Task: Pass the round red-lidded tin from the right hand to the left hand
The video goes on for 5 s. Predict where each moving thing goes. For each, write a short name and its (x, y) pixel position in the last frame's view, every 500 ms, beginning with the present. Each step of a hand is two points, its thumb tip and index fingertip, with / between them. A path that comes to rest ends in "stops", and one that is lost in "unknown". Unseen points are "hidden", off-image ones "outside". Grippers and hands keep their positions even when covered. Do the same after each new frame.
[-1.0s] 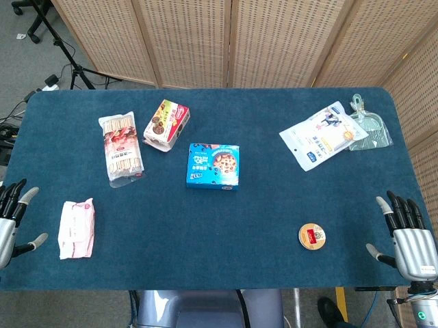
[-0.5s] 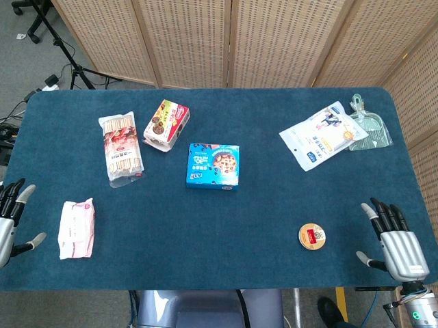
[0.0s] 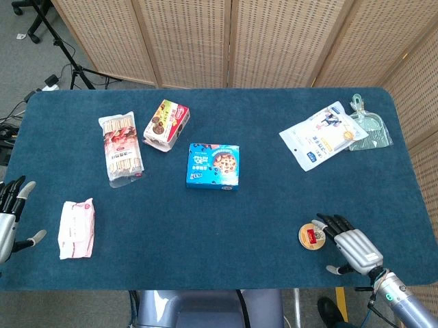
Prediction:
round red-lidded tin: (312, 236) (312, 236) (300, 231) (257, 223) (208, 232) (185, 242) (182, 244) (182, 244) (182, 244) (182, 244) (178, 230)
left robot hand: (46, 231)/(35, 182) (42, 230)/(31, 180) (44, 229)/(32, 180) (45, 230)/(35, 180) (44, 229)/(33, 179) (45, 229)/(35, 179) (66, 236)/(68, 190) (113, 254)/(141, 218) (150, 260)/(186, 230) (168, 259)/(203, 230) (170, 243)/(195, 219)
right robot hand: (327, 267)/(312, 221) (316, 258)/(302, 220) (301, 247)/(291, 217) (258, 239)/(247, 209) (214, 247)/(196, 217) (201, 249)/(177, 213) (244, 236)/(228, 192) (331, 229)/(339, 183) (360, 227)/(376, 181) stops

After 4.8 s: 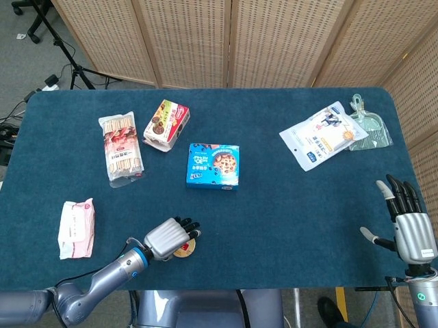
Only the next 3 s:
round red-lidded tin: (182, 244) (173, 209) (159, 170) (160, 157) (169, 164) (172, 167) (172, 167)
left robot hand: (172, 256)/(200, 233) (165, 223)/(187, 197) (155, 184)/(169, 157) (158, 171)/(168, 144) (167, 178)/(176, 150) (170, 180)/(181, 144) (128, 176)/(132, 128)
right robot hand: (361, 228)/(377, 181) (363, 227)/(380, 180) (366, 225)/(383, 178) (369, 223)/(387, 177) (372, 222)/(392, 175) stops

